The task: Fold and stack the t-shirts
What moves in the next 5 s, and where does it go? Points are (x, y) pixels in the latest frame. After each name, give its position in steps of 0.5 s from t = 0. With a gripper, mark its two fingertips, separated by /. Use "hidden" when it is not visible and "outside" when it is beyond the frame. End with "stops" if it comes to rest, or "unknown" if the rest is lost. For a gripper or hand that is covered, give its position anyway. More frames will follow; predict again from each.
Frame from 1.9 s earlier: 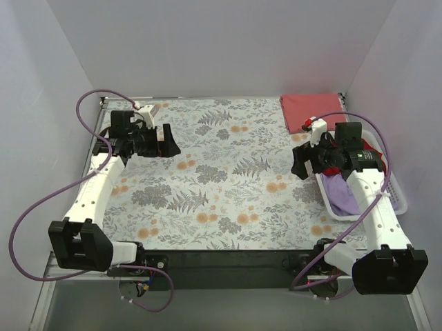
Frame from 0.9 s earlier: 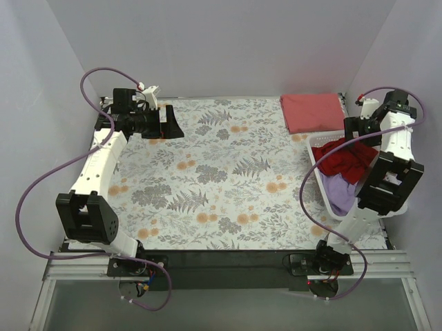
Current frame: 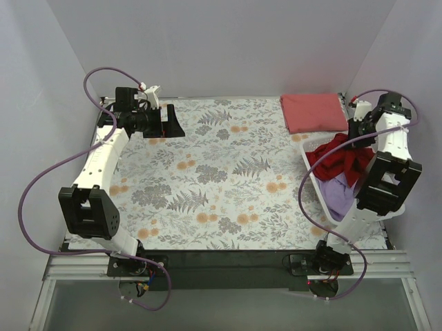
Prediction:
dark red t-shirt: (344, 158) (332, 113) (234, 108) (194, 188) (194, 188) (194, 188) (194, 188) (195, 188) (196, 187) (195, 181) (195, 179)
robot's left gripper: (166, 135)/(185, 134) (153, 125)/(172, 120) (132, 113)/(149, 104) (140, 136)/(157, 135) (158, 189)/(169, 191) (168, 182)/(174, 184) (172, 180)/(180, 183) (176, 175)/(186, 179) (174, 174)/(175, 174) (139, 157)/(140, 157) (130, 156)/(131, 156)
robot's right gripper: (347, 149)/(347, 149) (336, 83)/(336, 83) (247, 70)/(247, 70) (246, 159)/(257, 146) (231, 175)/(238, 166) (229, 180)/(233, 175) (230, 181)/(230, 181) (233, 182)/(233, 182) (243, 184)/(243, 184) (268, 189)/(268, 189) (281, 172)/(281, 172)

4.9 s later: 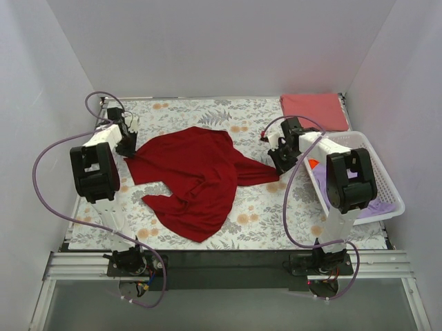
dark red t-shirt: (195, 179) (198, 177) (199, 177) (200, 177) (203, 178) (206, 181) (207, 181) (214, 191) (217, 194) stops
robot's left gripper: (132, 157)/(133, 157) (146, 131)/(147, 131) (162, 135)/(173, 137) (150, 196)/(159, 202) (149, 195)/(151, 196) (129, 167)/(131, 167) (129, 170)/(137, 168) (133, 183)/(140, 180) (136, 184)/(140, 182) (136, 190)/(141, 187) (130, 186)/(136, 183)
robot's right gripper: (279, 174)/(279, 174) (277, 195)/(277, 195) (255, 169)/(259, 162) (249, 182)/(251, 178) (259, 191)/(261, 188) (249, 202)/(250, 197) (248, 169)/(249, 166) (257, 206)/(258, 204) (241, 168)/(242, 166) (259, 168)/(259, 168) (253, 170)/(254, 169)

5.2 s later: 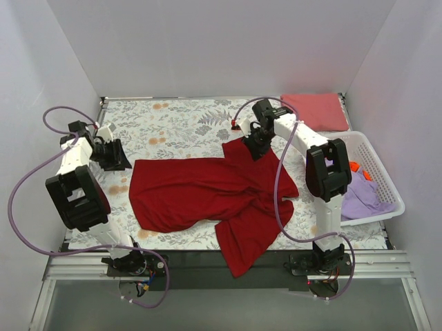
dark red t-shirt: (218, 197) (218, 197) (218, 197) (218, 197) (218, 197) (218, 197) (218, 197) (218, 193) (217, 174) (213, 144) (217, 105)
robot's left gripper: (126, 169)/(132, 167) (143, 187)/(149, 186) (130, 153)/(143, 152) (131, 148)/(144, 148) (134, 151)/(147, 149) (133, 152)/(145, 153) (138, 153)/(145, 159) (144, 162)/(146, 165) (142, 147)/(142, 147) (118, 91)/(119, 91) (81, 73)/(83, 73)
robot's right gripper: (254, 160)/(255, 159) (260, 167)/(261, 166) (256, 153)/(261, 147) (267, 150)/(274, 145) (271, 150)/(278, 146) (273, 146)/(273, 146) (270, 147)/(270, 147) (268, 148)/(268, 148) (268, 122)/(268, 122) (288, 70)/(288, 70) (343, 40)/(343, 40)

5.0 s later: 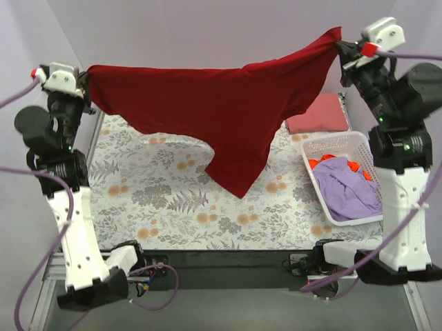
dark red t-shirt: (217, 103) (213, 129) (205, 173) (201, 145) (212, 87) (219, 149) (211, 188) (208, 194) (206, 188) stops
robot's left gripper: (84, 72)/(86, 72) (41, 88)/(44, 88) (103, 117)/(104, 117) (106, 99)/(107, 99) (67, 79)/(69, 79) (14, 88)/(17, 88) (115, 139)/(116, 140) (128, 149)/(129, 149) (127, 135)/(128, 135) (129, 133)/(130, 134) (126, 142)/(127, 142)
robot's right gripper: (338, 40)/(338, 40) (397, 33)/(397, 33) (291, 70)/(291, 70) (277, 58)/(277, 58) (350, 29)/(350, 29) (428, 29)/(428, 29) (278, 99)/(278, 99) (259, 110)/(259, 110) (256, 100)/(256, 100) (254, 104)/(254, 104) (255, 108)/(255, 108)

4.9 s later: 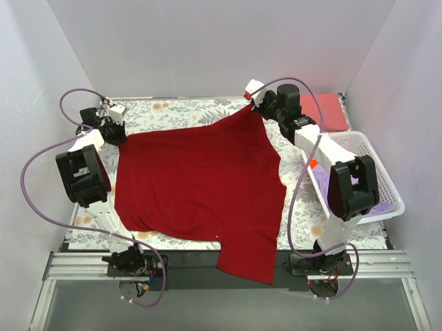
dark red t-shirt: (206, 188) (207, 196) (207, 201) stops
robot's left gripper: (126, 139)/(127, 139) (123, 147)/(124, 147) (127, 169)/(128, 170) (118, 167)/(123, 172) (122, 169)/(130, 174) (127, 175)/(129, 177) (127, 183)/(129, 186) (140, 165)/(145, 173) (210, 141)/(215, 148) (232, 153)/(238, 157) (238, 158)/(242, 160)
robot's right gripper: (256, 102)/(256, 102) (257, 127)/(257, 127) (259, 158)/(259, 158) (260, 171)/(263, 160) (250, 177)/(254, 168) (254, 181)/(256, 176) (251, 167)/(257, 159) (246, 166)/(251, 160) (262, 174)/(267, 169) (268, 182)/(274, 177) (269, 184)/(274, 180)

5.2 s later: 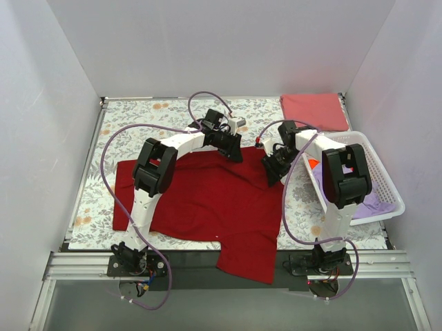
robot's left gripper: (240, 159)/(243, 161) (242, 160)/(243, 160) (239, 161)/(240, 162) (236, 182)/(238, 184) (167, 149)/(172, 153) (125, 174)/(130, 176) (124, 182)/(131, 185) (121, 184)/(127, 187) (123, 186)/(124, 186) (119, 181)/(122, 182) (121, 186)/(125, 187)
robot's right gripper: (269, 185)/(273, 182) (271, 182)/(271, 182) (275, 175)/(275, 175) (279, 180)/(279, 180) (270, 176)/(275, 167) (228, 177)/(231, 171) (221, 174)/(224, 168) (219, 179)/(221, 174) stops

